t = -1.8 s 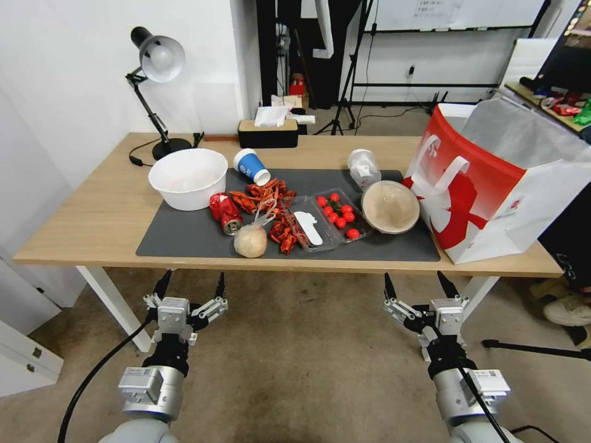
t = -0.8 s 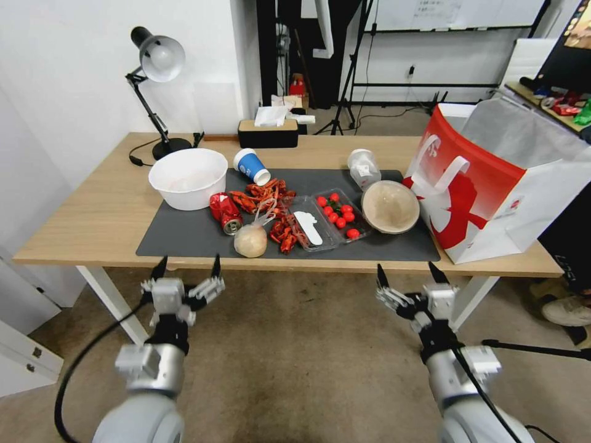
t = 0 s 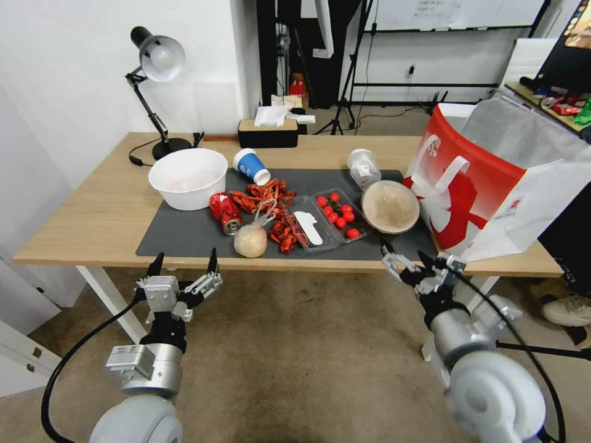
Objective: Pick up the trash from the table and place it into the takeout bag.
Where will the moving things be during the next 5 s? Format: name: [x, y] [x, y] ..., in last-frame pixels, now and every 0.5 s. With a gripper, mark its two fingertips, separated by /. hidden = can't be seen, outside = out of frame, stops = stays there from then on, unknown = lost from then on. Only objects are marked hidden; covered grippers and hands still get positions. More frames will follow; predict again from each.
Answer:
beige bowl: [390, 208] [390, 208] [390, 208] [388, 206] [387, 203] [389, 192] [403, 151] [468, 87] [525, 78] hidden hidden
robot's left gripper: [164, 254]/[215, 250] [152, 253]/[203, 249] [142, 258]/[195, 252] [138, 261]/[191, 255] [134, 259]/[189, 253] [132, 256]/[187, 250] [128, 256]/[183, 249] [125, 254]/[181, 246] [128, 254]/[183, 247] [127, 252]/[182, 245] [124, 247]/[179, 239]
robot's right gripper: [420, 250]/[384, 235] [401, 247]/[390, 213] [400, 239]/[393, 204] [395, 237]/[391, 208] [395, 231]/[393, 219] [408, 216]/[408, 216] [430, 167]/[430, 167] [504, 102]/[503, 102] outside [588, 114]/[554, 103] [555, 95]/[500, 83]

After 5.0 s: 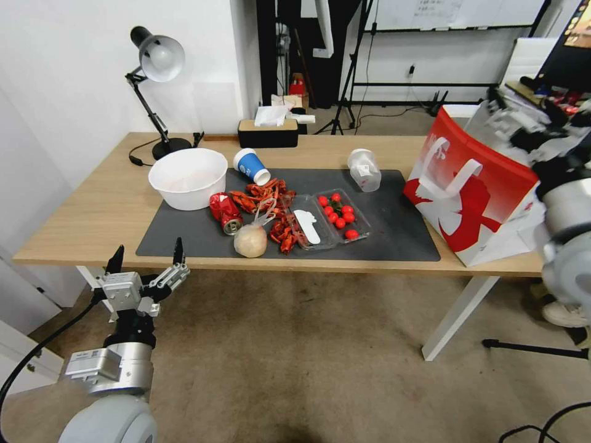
robot's left gripper: [124, 247]/[179, 239] [124, 250]/[179, 242] [132, 258]/[186, 253] [146, 270]/[197, 266] [151, 271]/[201, 268] [151, 269]/[201, 266] [150, 270]/[200, 267] [161, 264]/[210, 263] [159, 265]/[208, 263] stops
robot's right gripper: [555, 95]/[500, 83] [464, 185]/[418, 183] [452, 255]/[407, 257] [444, 265]/[401, 267] [447, 263]/[403, 265] [452, 259]/[406, 260] [432, 228]/[386, 231] [413, 206]/[368, 206] [401, 186]/[361, 184] [393, 174]/[355, 172] [396, 167]/[359, 164]

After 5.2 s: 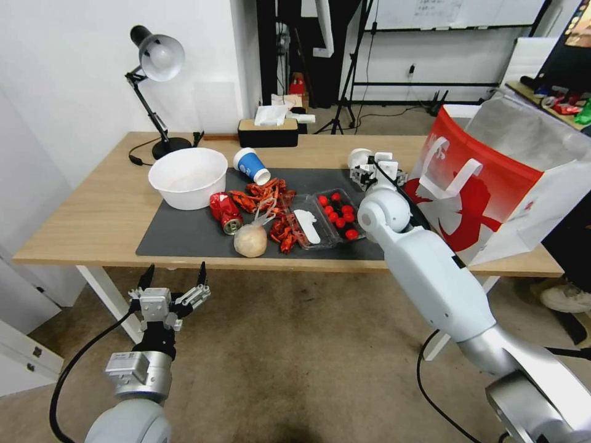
clear plastic cup: [364, 170] [364, 170] [364, 169] [364, 168] [365, 166] [369, 163] [371, 162] [387, 146] [426, 107] [464, 69] hidden
robot's right gripper: [397, 168]/[360, 164] [392, 164]/[358, 162] [389, 167]/[356, 166] [393, 172]/[360, 171] [392, 176]/[359, 175] [386, 173]/[366, 172] [388, 174]/[371, 173] [385, 161]/[367, 160] [377, 151]/[357, 151] [470, 100]/[442, 98] [565, 95]/[530, 91]

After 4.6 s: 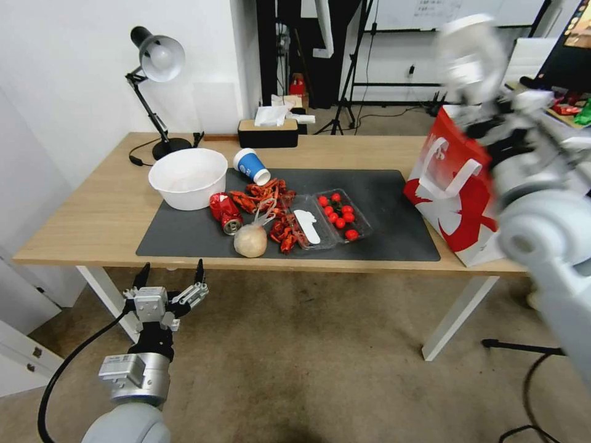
robot's left gripper: [151, 264]/[201, 260] [151, 263]/[201, 260] [147, 262]/[199, 258] [146, 263]/[198, 259] [145, 263]/[197, 259] [146, 266]/[198, 262] [146, 267]/[198, 263] [147, 266]/[199, 262] [153, 252]/[202, 248] [193, 242]/[237, 244] [225, 232]/[264, 239]
robot's right gripper: [514, 87]/[482, 85] [567, 97]/[523, 92] [567, 102]/[504, 94] [532, 116]/[473, 108] [499, 184]/[445, 176] [492, 254]/[440, 248] [474, 264]/[427, 259] [463, 270]/[417, 267] [460, 273]/[414, 269] [450, 267]/[405, 266] [450, 268]/[405, 266]

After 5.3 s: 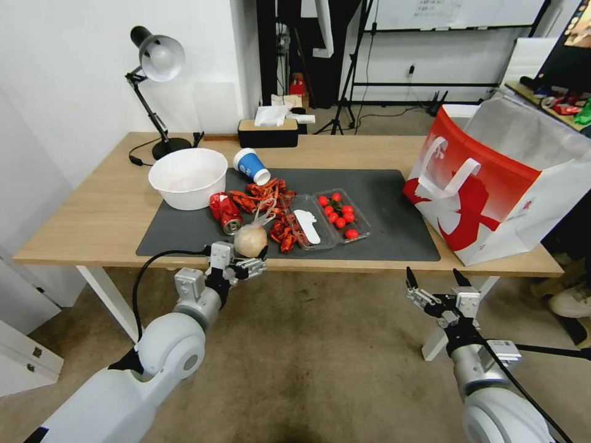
bun in plastic bag: [251, 238] [250, 236] [247, 226] [274, 185] [360, 126] [453, 92] [504, 92] [501, 112] hidden hidden hidden
robot's left gripper: [230, 242]/[267, 247] [237, 247]/[270, 248] [244, 244]/[253, 243] [263, 190]/[264, 190] [369, 123]/[370, 123] [452, 99]/[453, 99] [507, 99]/[509, 100] [489, 118]/[497, 124] [480, 103]/[512, 124] [432, 92]/[478, 116] [326, 148]/[368, 165]
robot's right gripper: [455, 269]/[410, 267] [459, 271]/[414, 268] [460, 271]/[414, 268] [459, 270]/[412, 267] [462, 273]/[414, 269] [465, 275]/[416, 272] [470, 277]/[421, 273] [468, 278]/[419, 274] [467, 277]/[418, 273] [464, 275]/[415, 272] [462, 272]/[413, 269]

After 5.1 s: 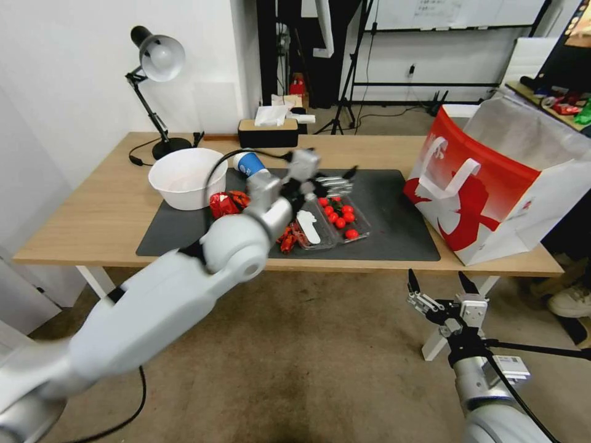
robot's left gripper: [311, 152]/[352, 169] [231, 209]/[272, 226] [169, 241]/[217, 245] [175, 262]/[221, 265] [179, 266]/[224, 270] [184, 259]/[228, 261] [204, 224]/[240, 214] [216, 206]/[250, 194] [213, 212]/[247, 203] [216, 219]/[244, 212] [224, 218]/[238, 215]

